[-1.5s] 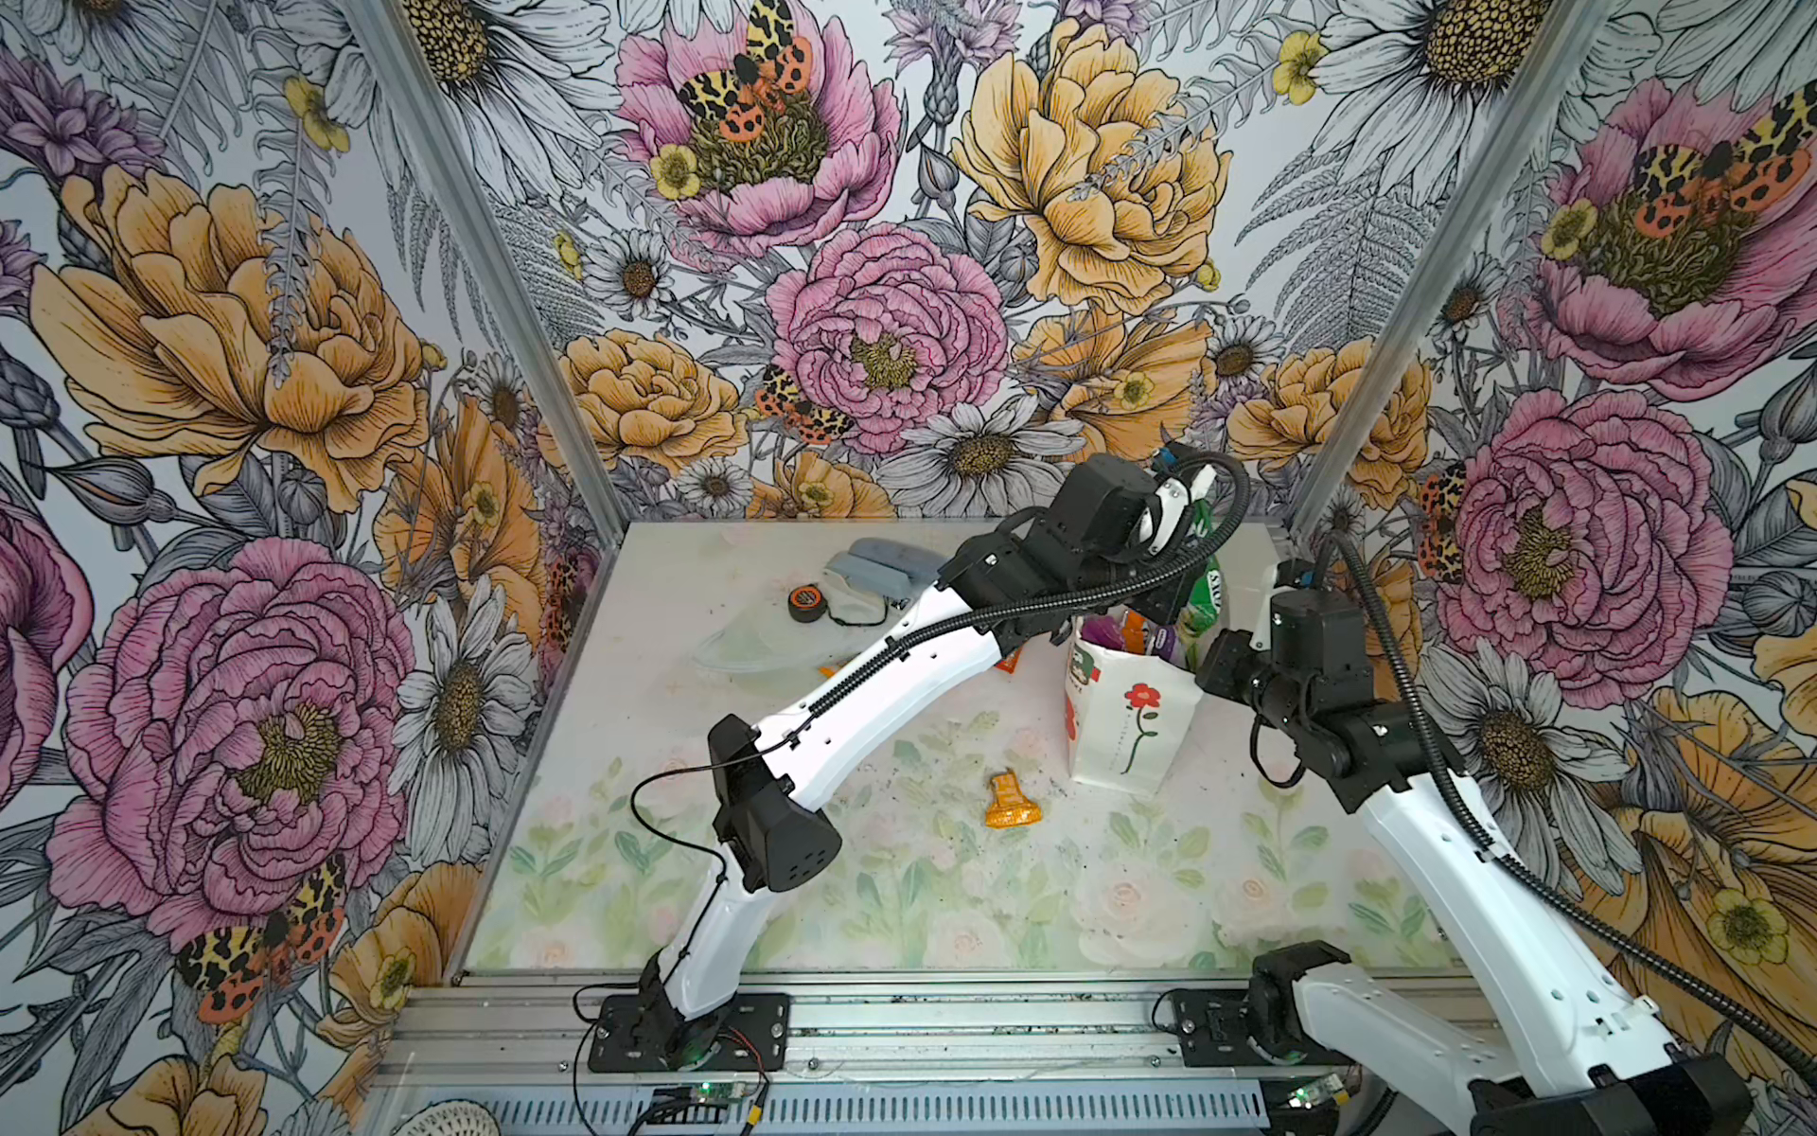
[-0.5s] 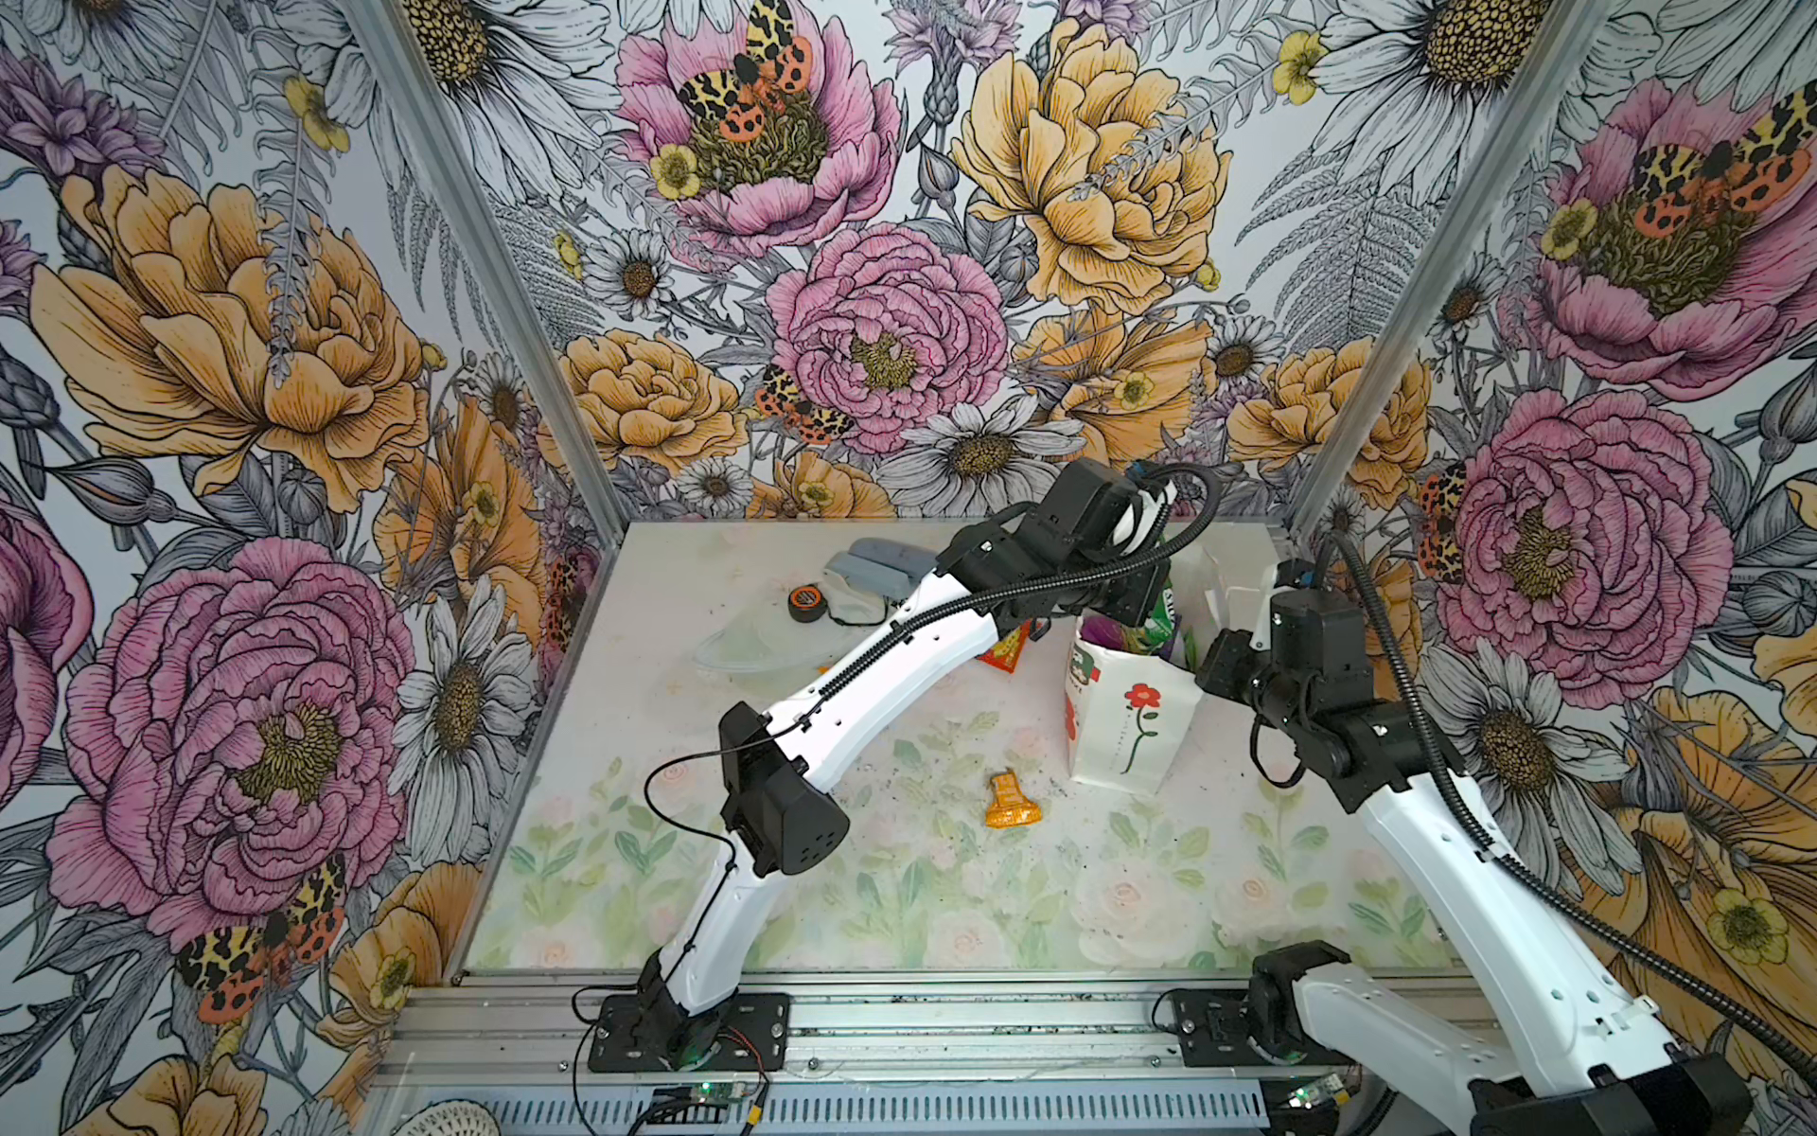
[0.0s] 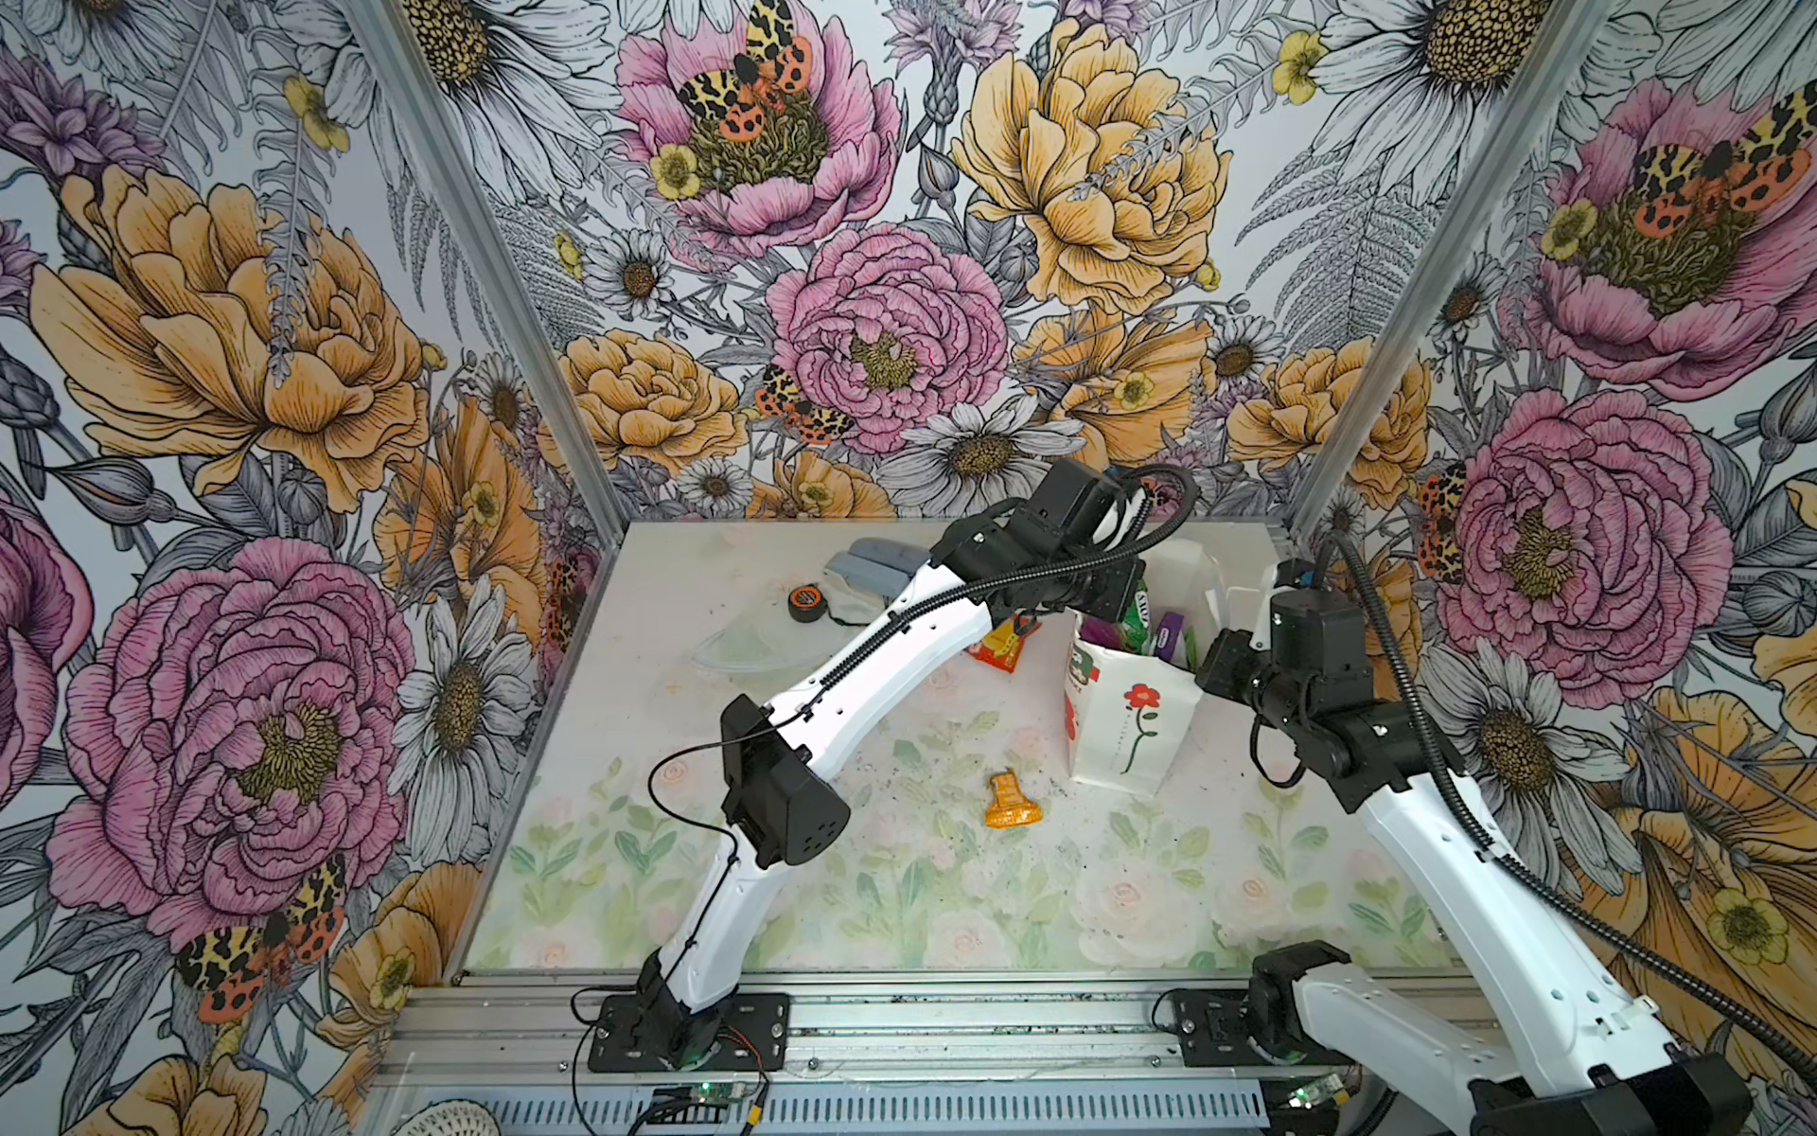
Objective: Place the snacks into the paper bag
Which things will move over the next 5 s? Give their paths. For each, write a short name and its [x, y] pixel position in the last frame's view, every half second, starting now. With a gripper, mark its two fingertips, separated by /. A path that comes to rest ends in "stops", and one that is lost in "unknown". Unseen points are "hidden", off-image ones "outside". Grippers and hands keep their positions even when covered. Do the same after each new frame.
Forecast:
robot's left gripper: [1132, 591]/[1133, 591] [1129, 609]/[1139, 613] [1099, 573]/[1144, 588] [1046, 557]/[1100, 566] [1073, 613]/[1088, 614] [1084, 594]/[1085, 594] [1098, 621]/[1099, 621] [1105, 620]/[1106, 620] [1085, 614]/[1086, 614] [1058, 601]/[1089, 599] [1020, 538]/[1086, 545]

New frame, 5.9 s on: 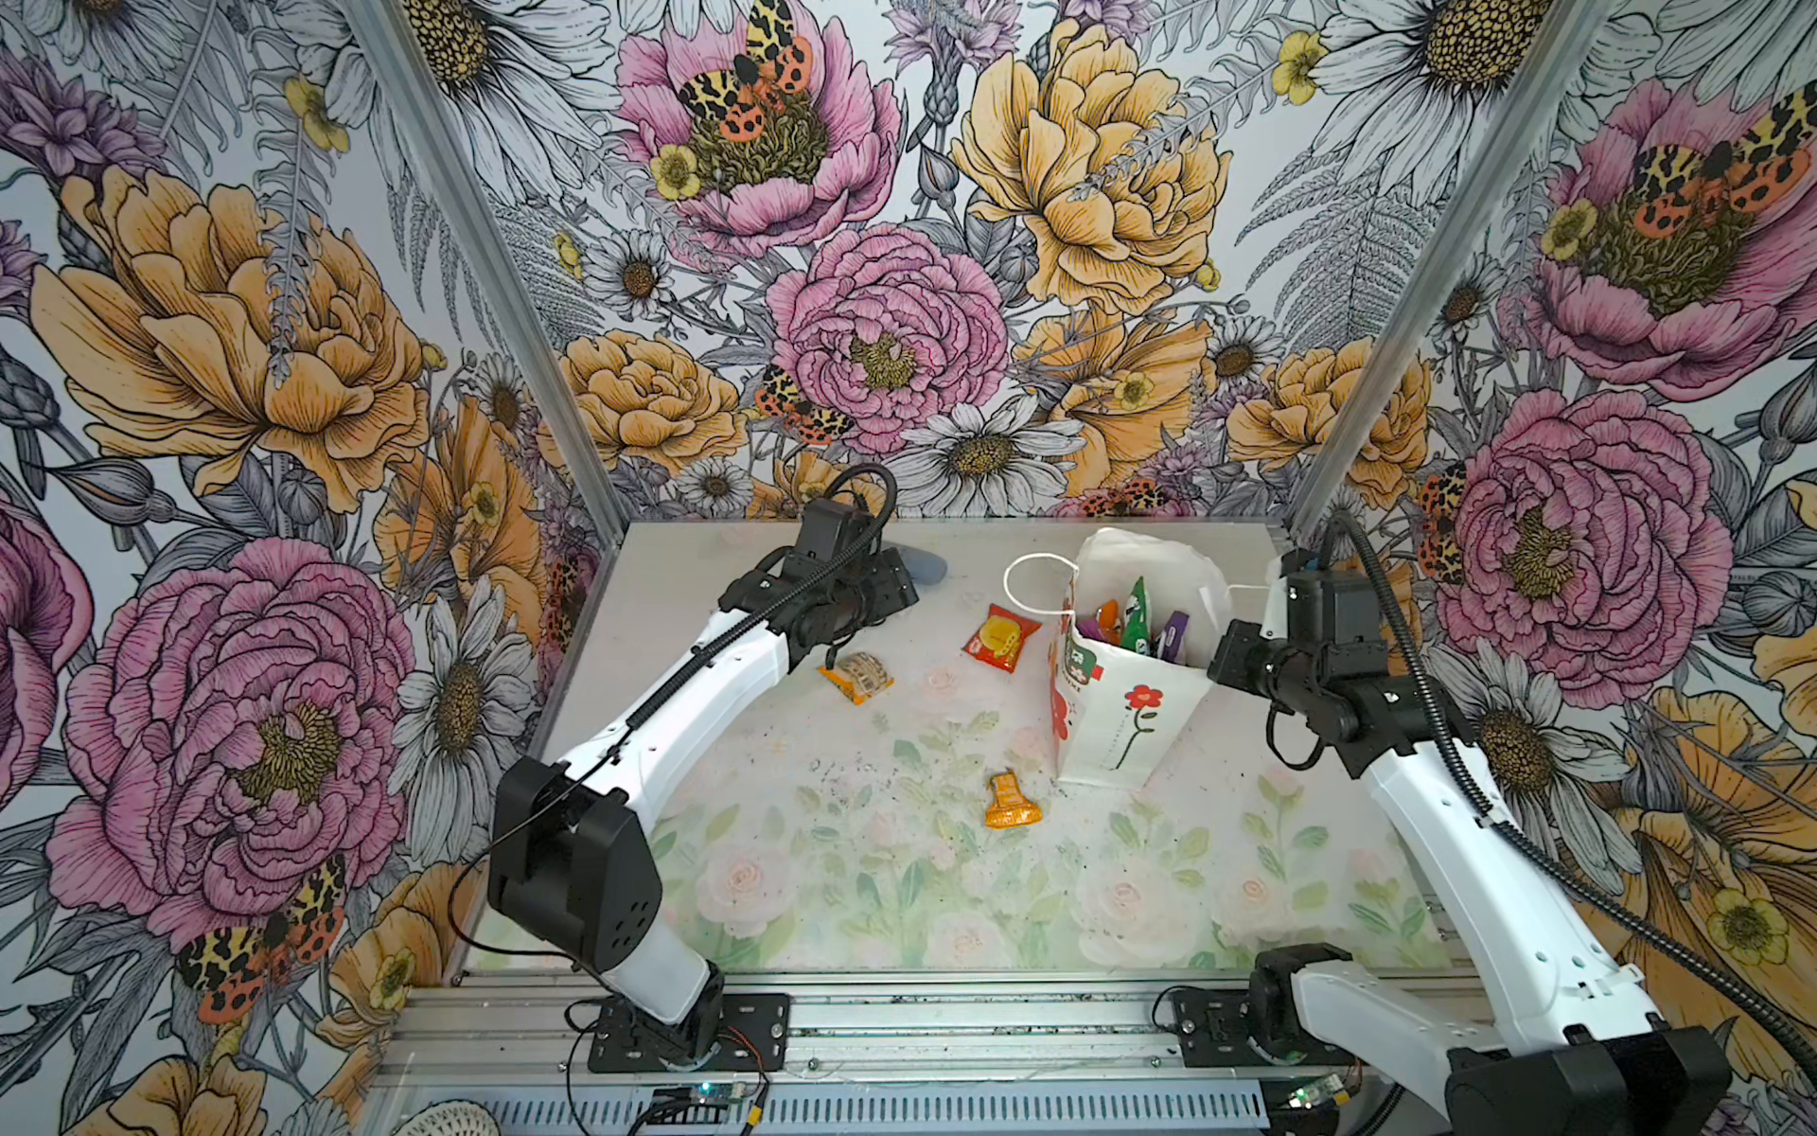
red and yellow snack packet: [999, 639] [1000, 639] [1001, 639] [1002, 639] [1004, 640] [996, 650] [986, 676] [977, 702] [968, 727] [958, 677] [960, 575]
robot's left gripper: [857, 604]/[908, 579] [914, 647]/[959, 621] [942, 655]/[982, 630] [970, 657]/[993, 642] [978, 652]/[979, 651] [965, 663]/[965, 663] [948, 687]/[948, 686] [948, 681]/[949, 681] [970, 702]/[971, 702] [973, 664]/[973, 664] [956, 552]/[956, 552]

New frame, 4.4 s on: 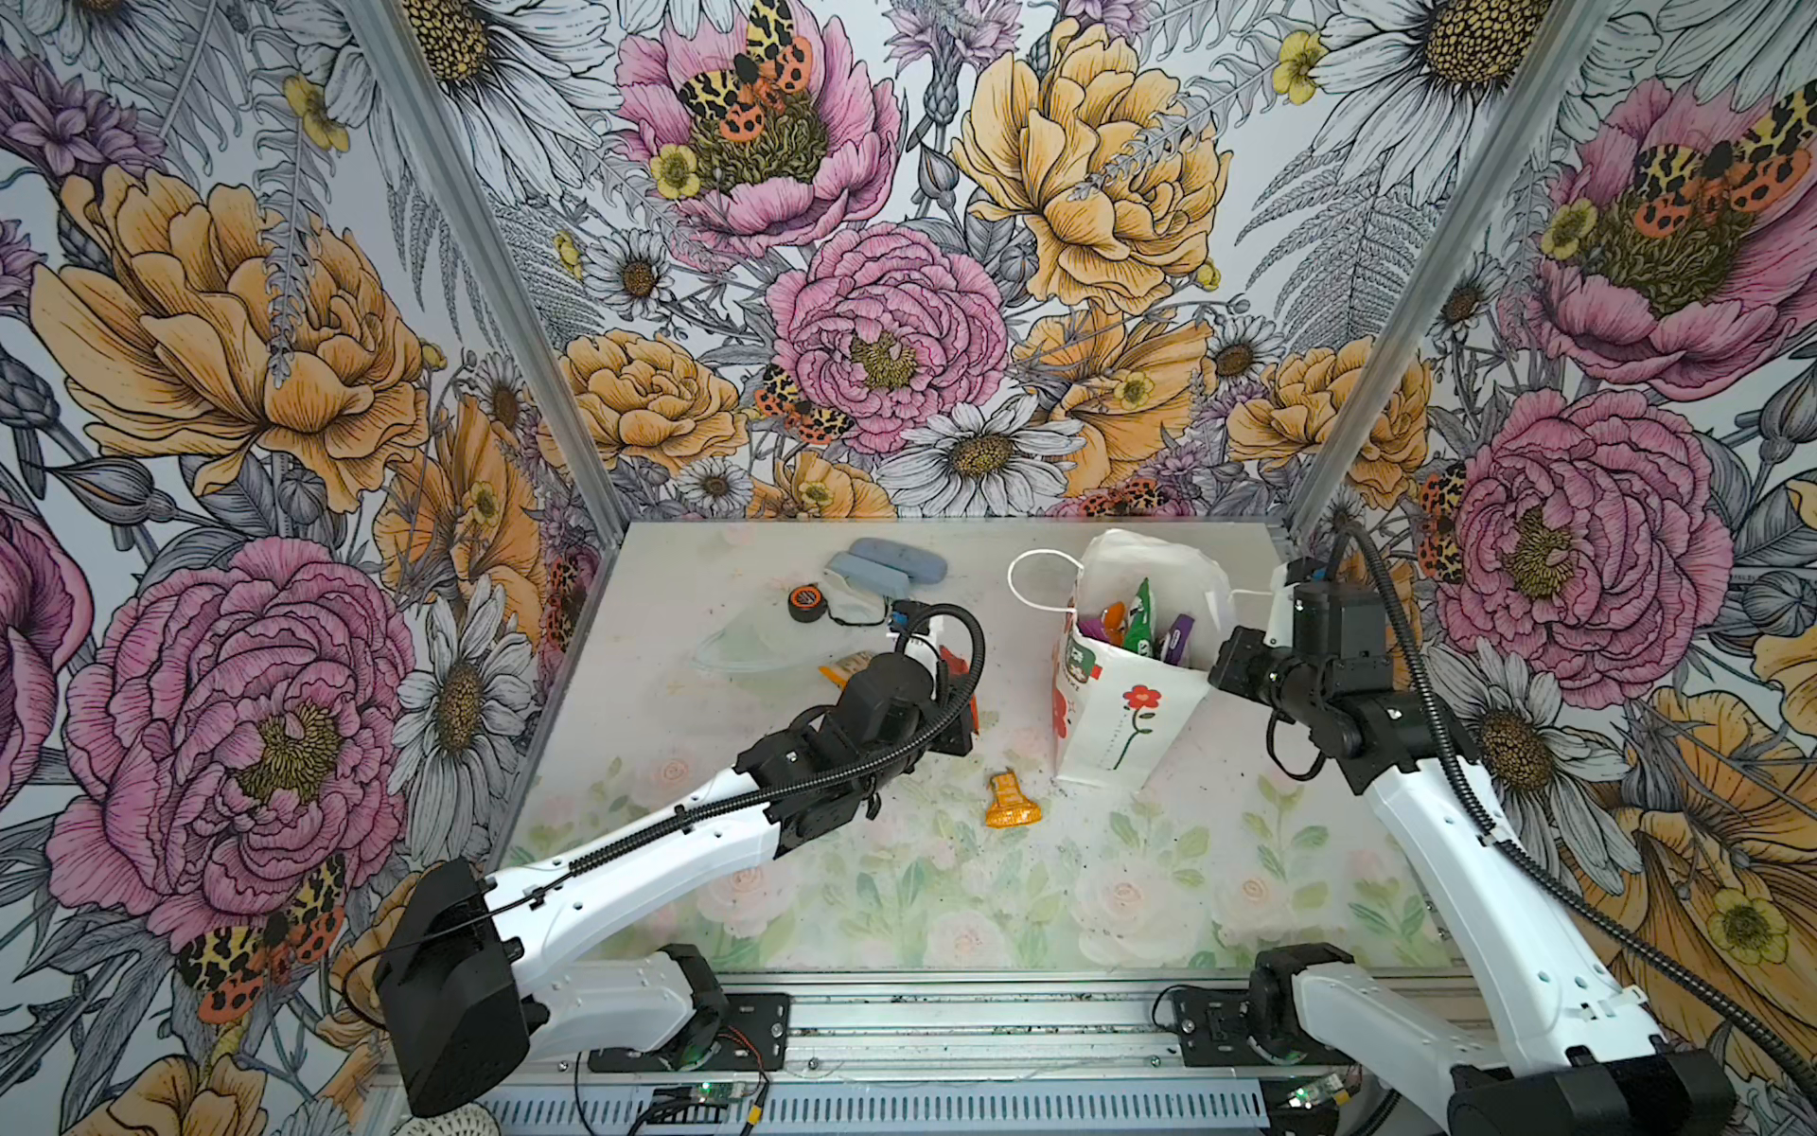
white floral paper bag: [1139, 662] [1139, 662] [1139, 662] [1139, 662] [1139, 662] [1139, 662] [1139, 662] [1139, 662] [1130, 662] [1120, 656] [1098, 638]
green snack packet: [1139, 625] [1139, 625] [1139, 625] [1139, 625] [1139, 625] [1139, 625] [1139, 625] [1139, 625] [1134, 625] [1123, 619] [1095, 603]
red and yellow snack packet: [962, 699] [940, 591] [1042, 511] [1135, 542] [1150, 577] [1124, 610] hidden [1107, 616] [1105, 614] [1097, 608] [1070, 592]
robot's left gripper: [970, 682]/[970, 682] [945, 577]/[946, 577] [1042, 496]/[1043, 496] [1154, 518]/[1155, 518] [1163, 559]/[1164, 560] [1137, 570]/[1138, 570] [1123, 584]/[1129, 586] [1076, 564]/[1125, 577] [1046, 565]/[1094, 569] [1059, 588]/[1067, 588] [1015, 571]/[1016, 571]
robot's right gripper: [1226, 648]/[1227, 649] [1226, 648]/[1227, 649] [1222, 647]/[1224, 647] [1221, 647]/[1222, 647] [1221, 647]/[1222, 647] [1221, 647]/[1222, 647] [1221, 647]/[1223, 648] [1221, 647]/[1222, 647] [1205, 637]/[1206, 637] [1182, 620]/[1183, 620] [1174, 597]/[1175, 598]

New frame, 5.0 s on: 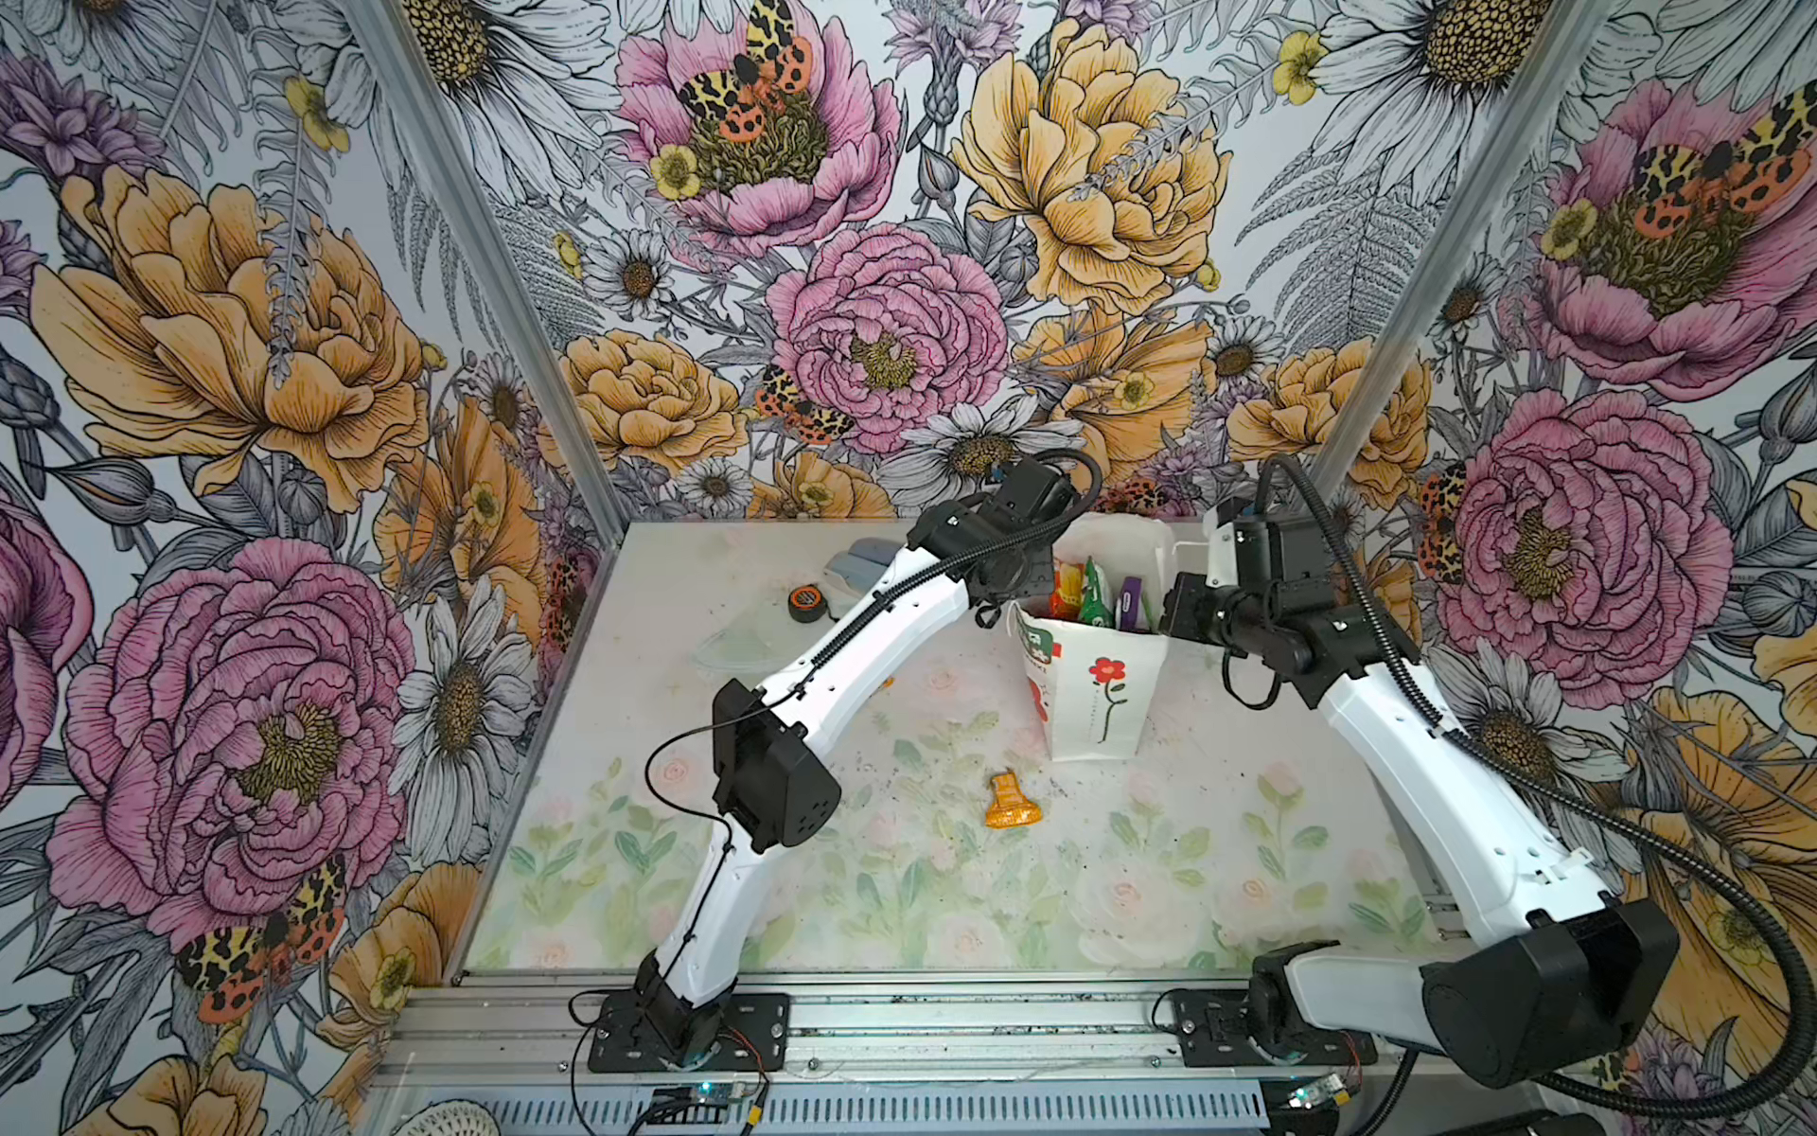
robot's left gripper: [1014, 571]/[1016, 571] [1018, 574]/[1020, 574] [1032, 572]/[1033, 572] [1026, 566]/[1027, 566] [1027, 567]/[1040, 565] [982, 537]/[1046, 529] [791, 599]/[857, 576] [790, 702]/[834, 662] [827, 701]/[865, 660] [848, 692]/[872, 667] [852, 688]/[860, 681]
robot's right gripper: [1172, 598]/[1174, 598] [1169, 564]/[1205, 573] [1157, 584]/[1171, 587] [1123, 587]/[1124, 587] stops

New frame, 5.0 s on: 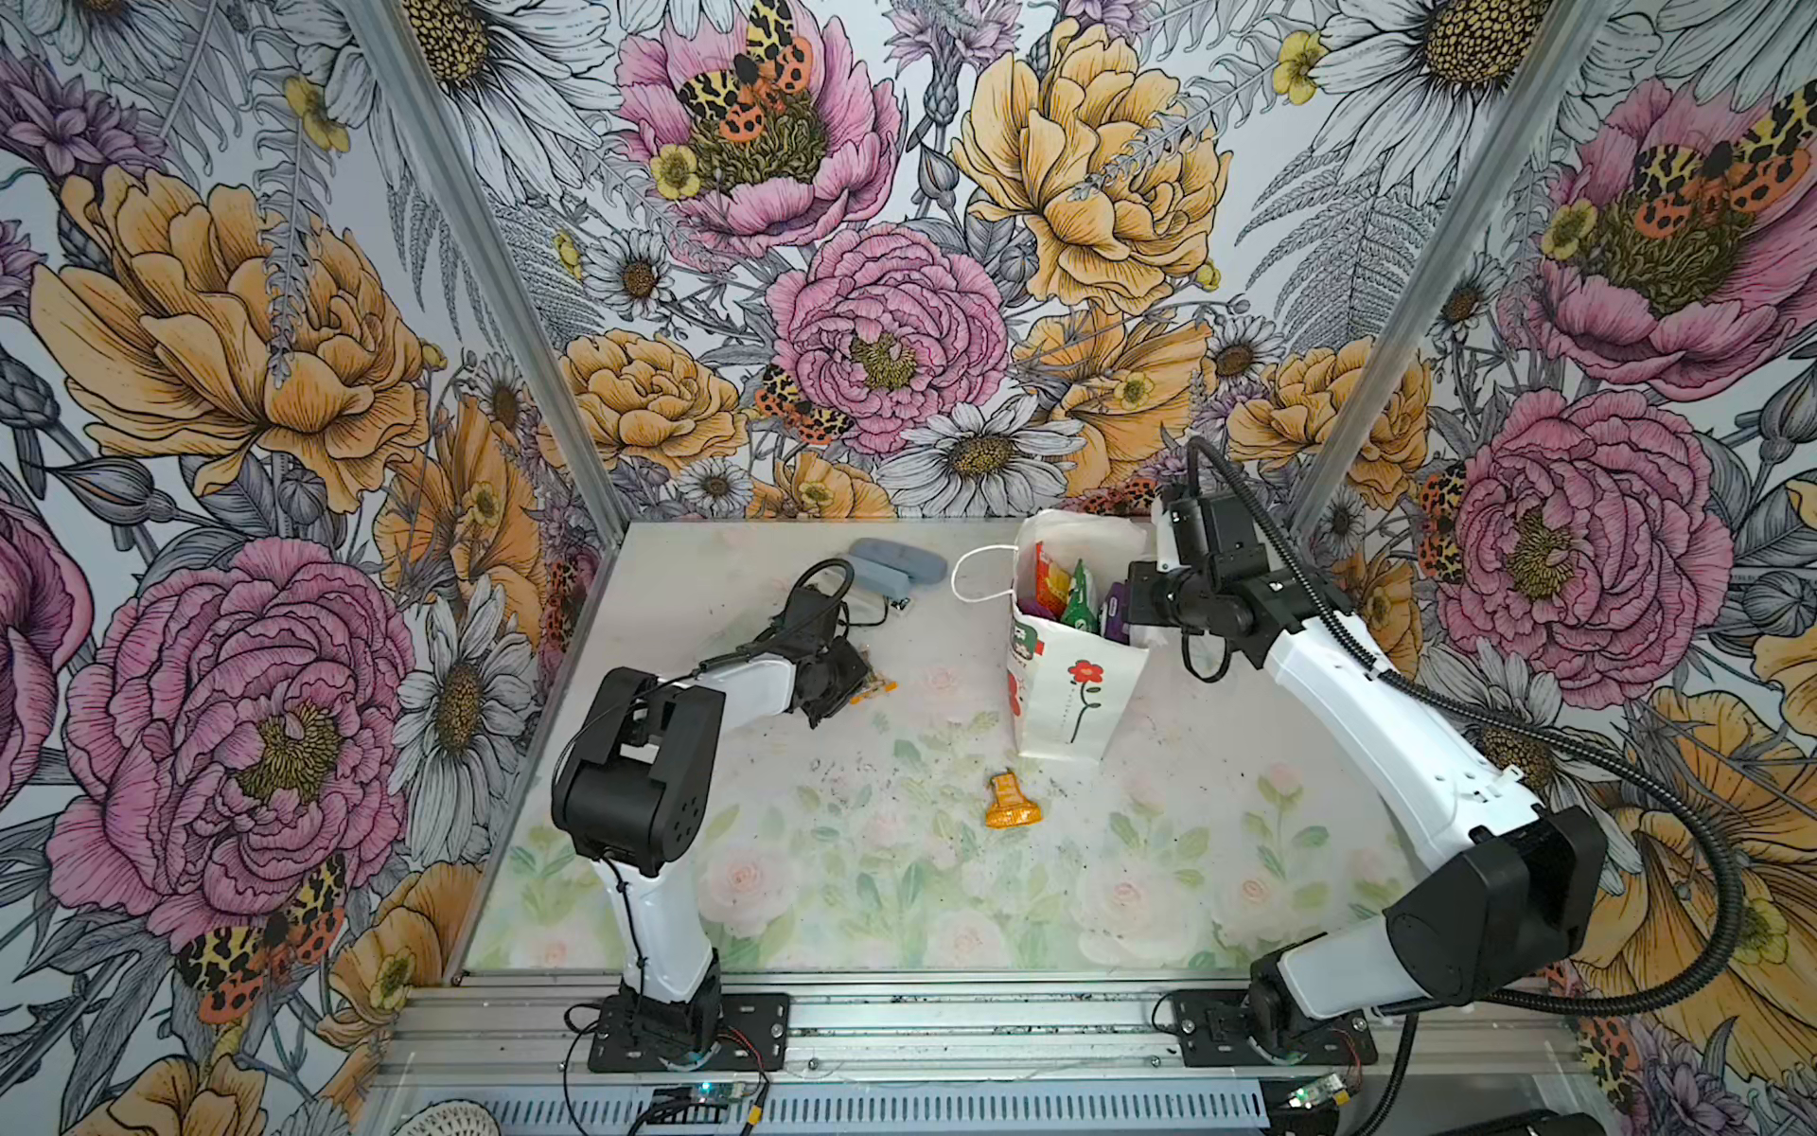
small orange and grey snack packet: [860, 682] [858, 702] [852, 695] [883, 611] hidden hidden hidden hidden hidden hidden hidden
robot's left gripper: [852, 688]/[861, 680] [846, 707]/[847, 706] [847, 701]/[848, 701] [858, 618]/[859, 618] [968, 531]/[969, 531] [1040, 541]/[1041, 541] [1062, 561]/[1063, 561] [1054, 562]/[1068, 564] [1044, 562]/[1079, 569] [992, 569]/[1043, 581] [909, 663]/[981, 679]

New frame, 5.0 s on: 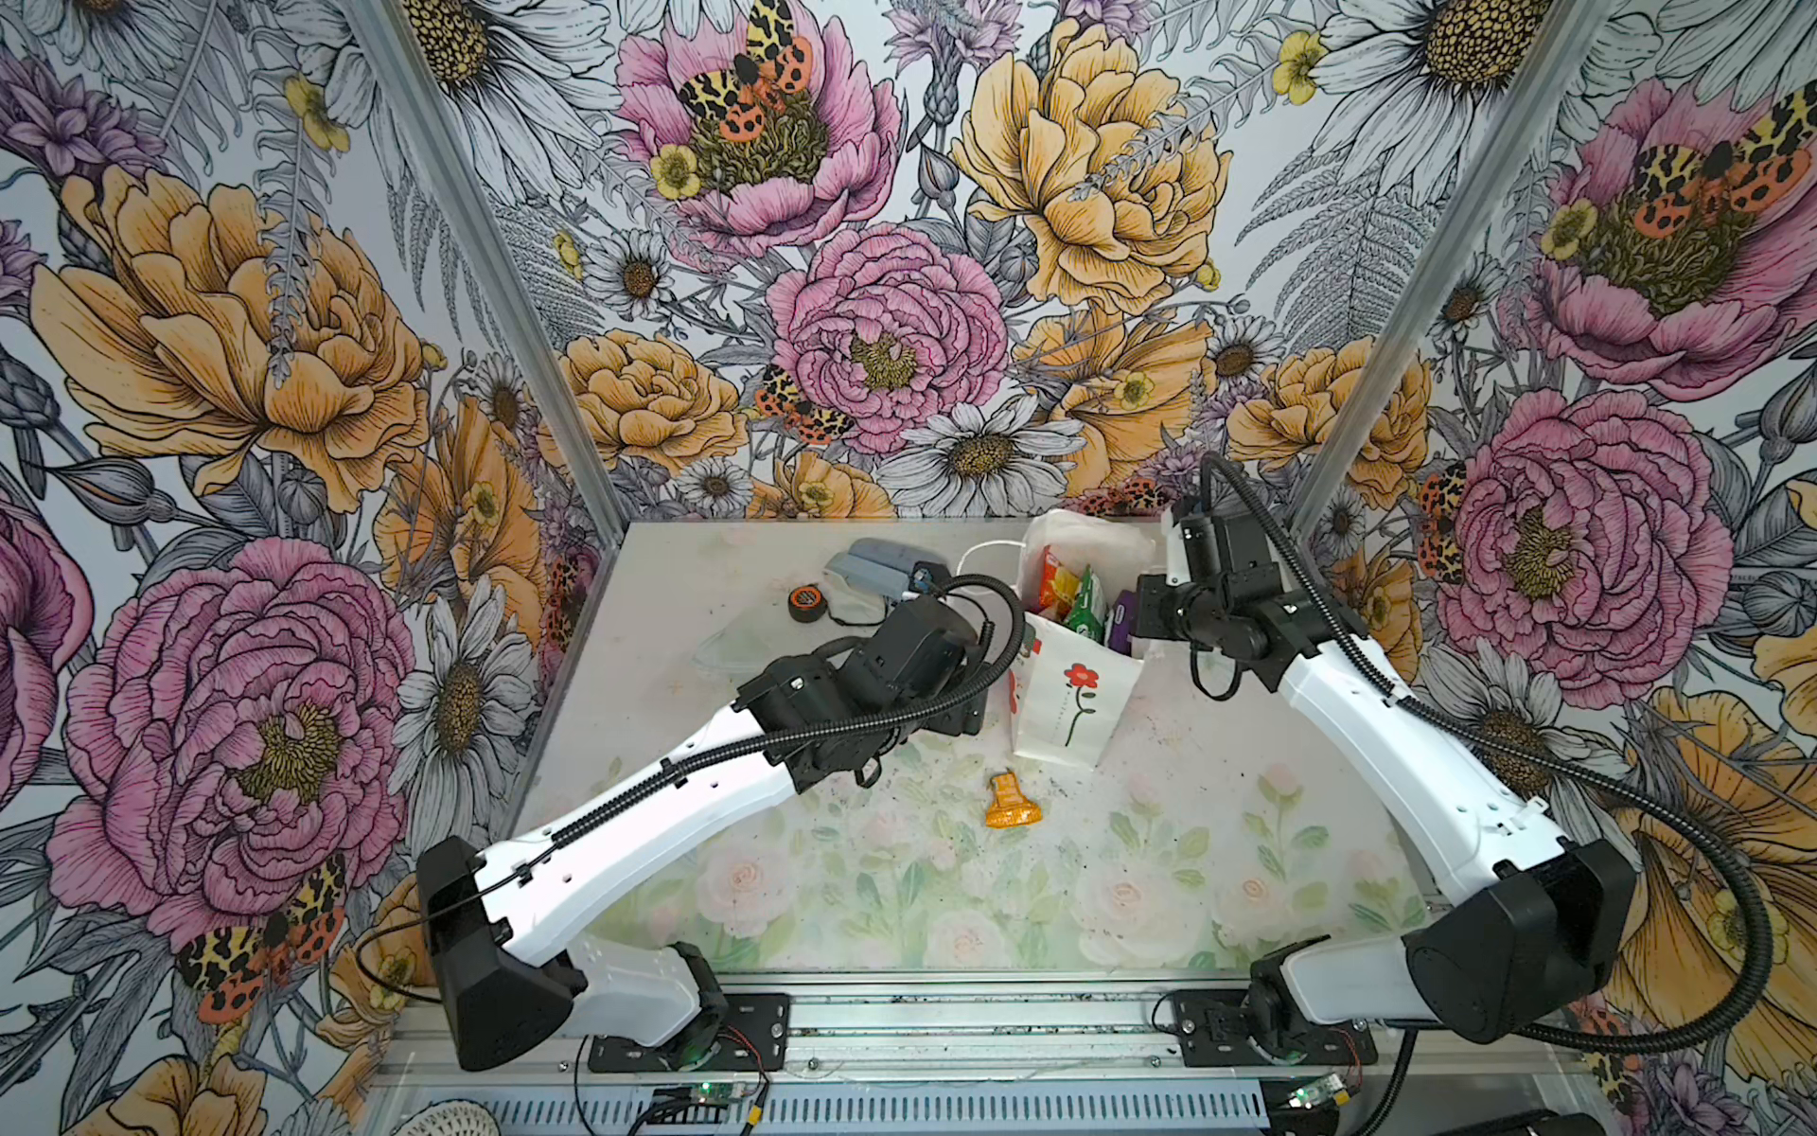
orange snack pouch: [1011, 801] [1011, 801] [1011, 801] hidden [1014, 804] [986, 785] [959, 767] [914, 733] [894, 636] [965, 540] [1082, 559]
robot's left gripper: [909, 663]/[981, 679] [897, 752]/[969, 751] [951, 796]/[1020, 792] [977, 796]/[1044, 794] [988, 792]/[1024, 792] [973, 796]/[997, 796] [948, 776]/[971, 775] [891, 716]/[914, 710] [861, 617]/[885, 610] [940, 515]/[967, 512] [1080, 549]/[1105, 553]

